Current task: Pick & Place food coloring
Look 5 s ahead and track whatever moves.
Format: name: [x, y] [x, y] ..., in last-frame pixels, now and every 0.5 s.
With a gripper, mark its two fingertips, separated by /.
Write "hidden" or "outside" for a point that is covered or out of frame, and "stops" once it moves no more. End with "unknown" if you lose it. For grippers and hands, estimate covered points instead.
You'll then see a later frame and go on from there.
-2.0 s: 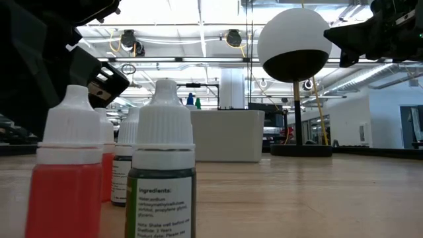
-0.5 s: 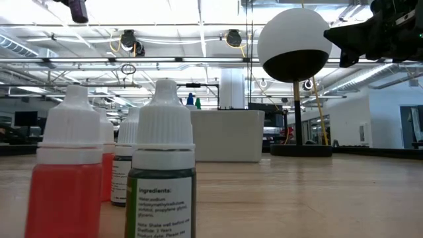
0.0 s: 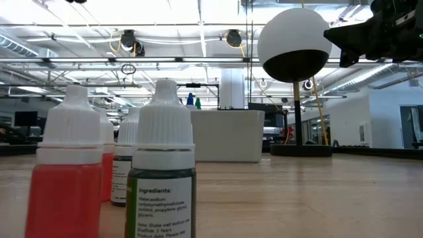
purple food coloring bottle: [79, 0] [99, 26] [189, 34] hidden hidden hidden hidden hidden hidden hidden hidden
robot's left gripper: outside [103, 20]/[99, 16] [189, 16]/[188, 12] [250, 72]/[252, 71] [254, 110]/[256, 110] [257, 122]/[259, 122] [255, 132]/[257, 133] [255, 133]/[257, 133] [255, 130]/[260, 131] [241, 67]/[245, 63] outside

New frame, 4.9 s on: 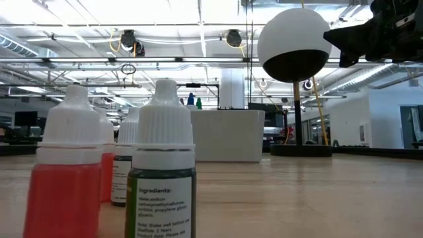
robot's left gripper: outside [121, 19]/[121, 19] [113, 49]/[113, 49] [111, 57]/[111, 57] [112, 49]/[111, 48] [114, 47]/[112, 45] [117, 51]/[115, 50] [118, 46]/[116, 44] [118, 46]/[116, 44] [118, 46]/[116, 44] [119, 42]/[117, 41]
robot's right gripper: [330, 36]/[330, 36] [330, 35]/[330, 35] [330, 35]/[330, 35] [330, 35]/[330, 35] [330, 36]/[330, 36] [327, 48]/[327, 48] [334, 22]/[334, 22] outside outside outside outside

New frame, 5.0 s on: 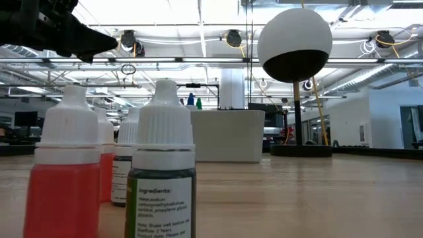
green food coloring bottle: [162, 172] [162, 172] [162, 172] [162, 172] [162, 172] [162, 172] [162, 172] [161, 172] [158, 172] [151, 112] [204, 38]
robot's left gripper: [119, 42]/[117, 41] [119, 44]/[117, 42] [118, 45]/[117, 43] [118, 47]/[116, 45] [117, 55]/[114, 54] [115, 59]/[113, 58] stops
robot's right gripper: outside outside outside/[186, 18] outside outside outside/[91, 31] [113, 65]/[128, 90] [100, 120]/[121, 123] [104, 123]/[115, 126] [97, 95]/[103, 101] outside

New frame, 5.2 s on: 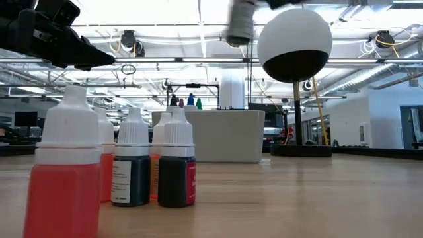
green food coloring bottle: [243, 15] [290, 49] [317, 63] [316, 60] [280, 46] [238, 57] [214, 93] hidden hidden hidden hidden
robot's right gripper: outside [314, 34]/[311, 37] [321, 52]/[319, 55] [323, 45]/[322, 47] [307, 24]/[306, 27] [222, 33]/[224, 35] [212, 100]/[214, 100] [213, 116]/[215, 116] [211, 114]/[213, 114] [219, 125]/[220, 125] [219, 126]/[220, 127]

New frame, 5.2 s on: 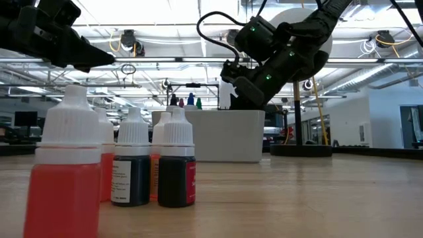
robot's left gripper: [116, 59]/[113, 58] [116, 59]/[113, 58] [116, 59]/[114, 58] [116, 59]/[113, 58] [115, 63]/[113, 61] [115, 63]/[112, 62] [115, 63]/[112, 62] [115, 63]/[112, 62] [114, 65]/[112, 64] stops
robot's right gripper: [220, 129]/[221, 130] [218, 140]/[219, 140] [215, 136]/[217, 137] [214, 116]/[217, 118] [248, 37]/[248, 40] [312, 14]/[312, 14] [337, 17]/[337, 17] [331, 27]/[331, 27] [331, 28]/[331, 28] [330, 37]/[330, 37] [330, 29]/[330, 29]

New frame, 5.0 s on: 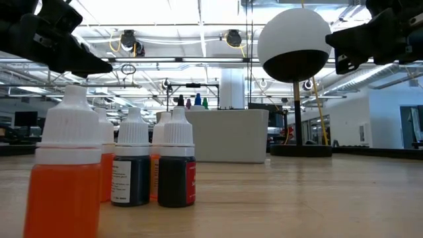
robot's left gripper: [114, 68]/[112, 67] [102, 61]/[99, 60] [65, 29]/[64, 28] outside outside outside outside outside outside outside outside
robot's right gripper: [330, 29]/[330, 29] [330, 26]/[330, 26] [336, 7]/[336, 7] outside stops

